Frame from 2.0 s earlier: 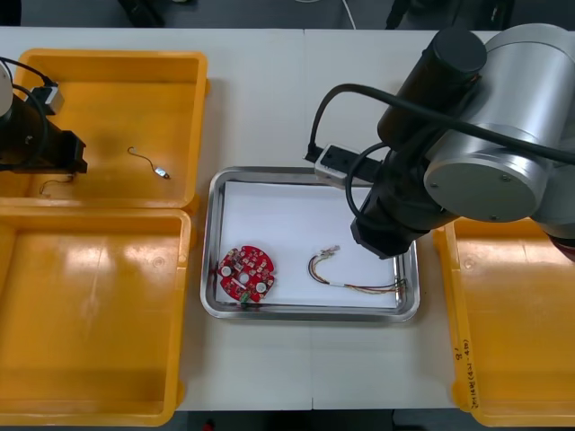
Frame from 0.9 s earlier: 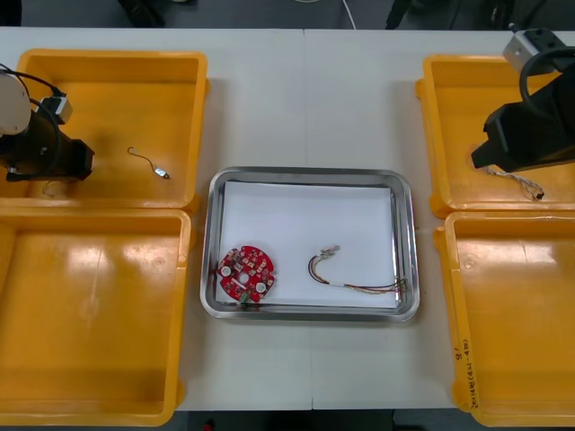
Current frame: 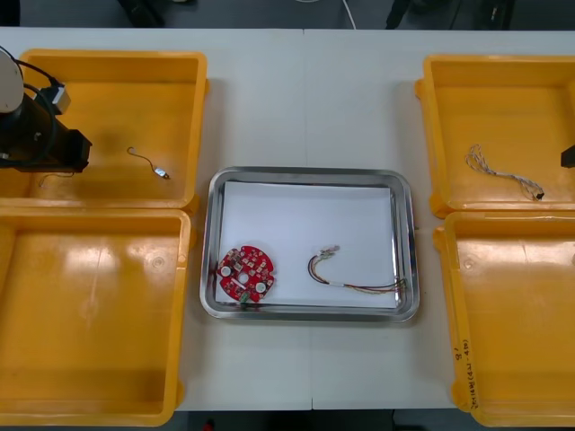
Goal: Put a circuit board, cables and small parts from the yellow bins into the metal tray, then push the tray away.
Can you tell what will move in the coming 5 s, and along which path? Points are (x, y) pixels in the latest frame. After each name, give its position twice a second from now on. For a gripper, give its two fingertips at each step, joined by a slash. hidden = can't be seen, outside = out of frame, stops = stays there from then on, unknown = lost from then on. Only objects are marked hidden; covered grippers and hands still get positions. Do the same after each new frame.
small motor with thin wire: (58, 171) (52, 158) (74, 145) (131, 148) (187, 169) hidden hidden hidden (242, 222) stops
robot's left gripper: (84, 168)/(78, 168) (80, 156)/(73, 155) (112, 148)/(105, 146) (160, 140)/(153, 138) (218, 167)/(211, 165) (252, 203)/(245, 202) (259, 211)/(253, 210) (262, 218)/(256, 217) (269, 220)/(255, 217) (277, 223)/(250, 218) (268, 219)/(240, 216)
robot's right gripper: (558, 167)/outside (572, 181)/outside (560, 173)/outside (555, 161)/outside (543, 150)/(573, 151) (546, 147)/outside (547, 138)/(573, 132) (516, 146)/(538, 133) (501, 160)/(521, 145) (497, 153)/(514, 134) (496, 174)/(510, 154)

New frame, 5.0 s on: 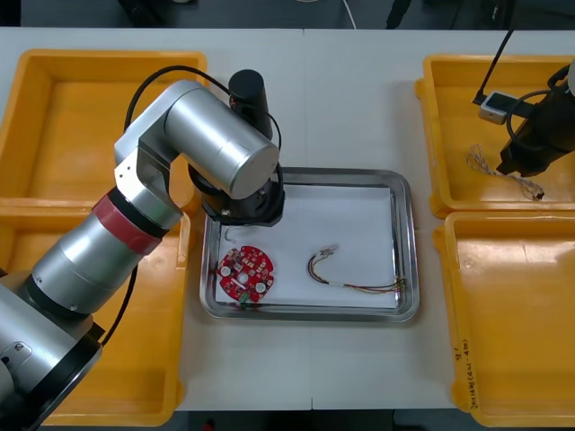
small motor with thin wire: hidden (149, 163) (149, 163) (149, 163) (149, 163) (149, 163) (149, 163) (149, 163) (152, 164) (150, 163) (134, 162)
white cable with black connector: (505, 172) (505, 172) (505, 172) (505, 172) (508, 173) (514, 171) (528, 164) (544, 154) (537, 136) (485, 143) (429, 161)
robot's left gripper: (269, 220)/(242, 217) (242, 199)/(211, 197) (204, 163)/(173, 163) (161, 146)/(129, 148) (147, 144)/(117, 144) (147, 140)/(118, 142) (146, 147)/(118, 148) (152, 155)/(124, 156) (141, 156)/(139, 156) (138, 155)/(137, 155) (122, 158)/(121, 158)
robot's right gripper: (497, 172)/(510, 153) (491, 181)/(505, 163) (484, 187)/(499, 170) (485, 186)/(497, 171) (489, 176)/(489, 176) (498, 170)/(498, 170) (518, 161)/(518, 161) (537, 152)/(538, 152) (530, 129)/(531, 128) (483, 134)/(483, 134) (419, 163)/(419, 162)

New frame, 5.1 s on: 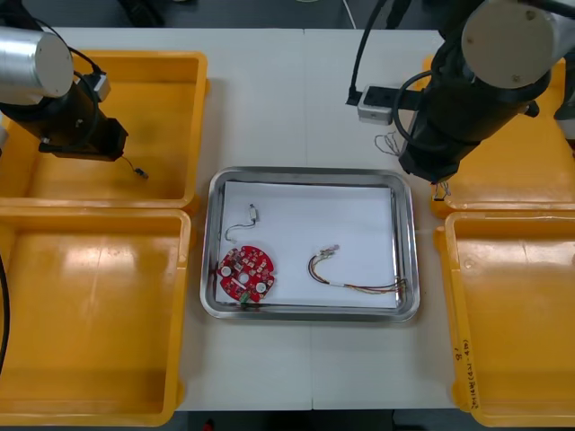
small motor with thin wire: (128, 162) (100, 158) (100, 158) (100, 158) (100, 158) (100, 158) (100, 158) (100, 158) hidden hidden hidden
white cable with black connector: (413, 166) (376, 181) (368, 192) (359, 203) (357, 207) (356, 210) stops
robot's left gripper: (113, 156)/(112, 156) (84, 152)/(83, 151) (89, 153)/(76, 152) (97, 153)/(70, 151) (101, 150)/(73, 146) (112, 146)/(85, 142) (116, 144)/(89, 140) (127, 153)/(101, 152) (135, 166)/(109, 164) (132, 168)/(106, 166) (126, 171)/(109, 169)
robot's right gripper: (406, 167)/(406, 167) (371, 182)/(371, 182) (348, 187)/(348, 187) (347, 205)/(347, 205) (343, 214)/(343, 213) (344, 228)/(342, 203) (354, 237)/(350, 209) (354, 229)/(361, 201) (374, 177)/(394, 157) (431, 131)/(461, 121) (489, 114)/(521, 111)

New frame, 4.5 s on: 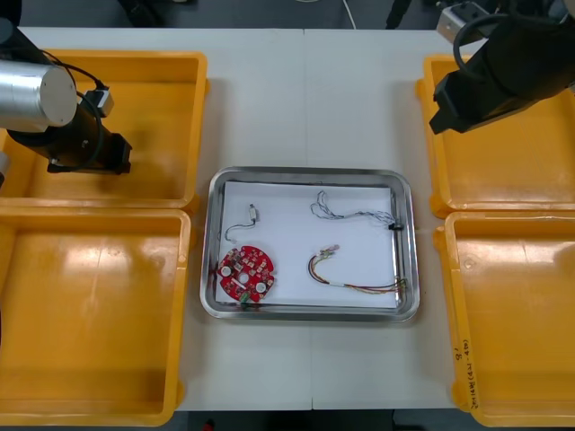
robot's left gripper: (132, 168)/(106, 166) (126, 171)/(109, 169) (121, 170)/(114, 169) (121, 172)/(115, 171) (121, 168)/(116, 167) (125, 162)/(119, 161) (167, 152)/(160, 152) (224, 171)/(217, 171) (257, 198)/(250, 198) (261, 210)/(254, 210) (263, 217)/(257, 216)
robot's right gripper: (431, 131)/(461, 121) (489, 114)/(521, 111) (526, 106)/(560, 106) (562, 140)/outside outside outside outside outside outside stops

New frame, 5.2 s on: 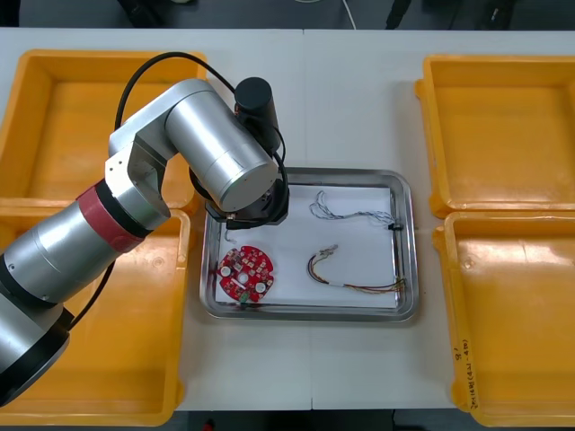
robot's left gripper: (268, 217)/(253, 216) (276, 218)/(248, 216) (277, 221)/(248, 220) (231, 192)/(200, 195) (181, 157)/(148, 163) (130, 151)/(97, 151) (96, 185)/(62, 186) (64, 222)/(29, 224) (62, 227)/(27, 228) stops
robot's right gripper: outside outside outside outside outside outside (504, 222)/(536, 211) (431, 247)/(455, 224) (378, 277)/(397, 246) (308, 298)/(319, 264) (309, 317)/(311, 282)

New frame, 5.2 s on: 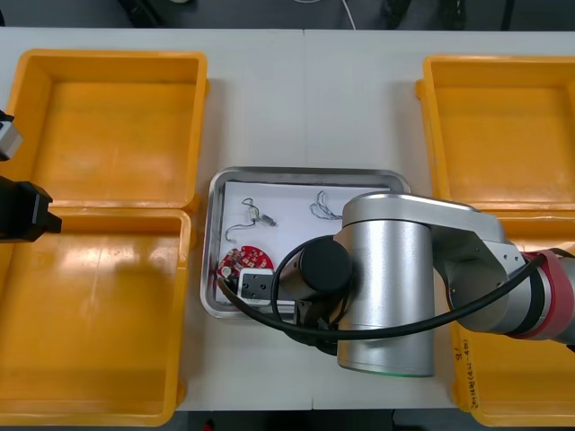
robot's right gripper: (306, 318)/(308, 283) (309, 326)/(309, 293) (313, 337)/(312, 304) (308, 338)/(307, 306) (307, 339)/(306, 307) (305, 337)/(304, 305) (303, 335)/(302, 304) (302, 333)/(302, 302) (301, 328)/(301, 307) (300, 319)/(300, 311) (300, 315)/(300, 307)

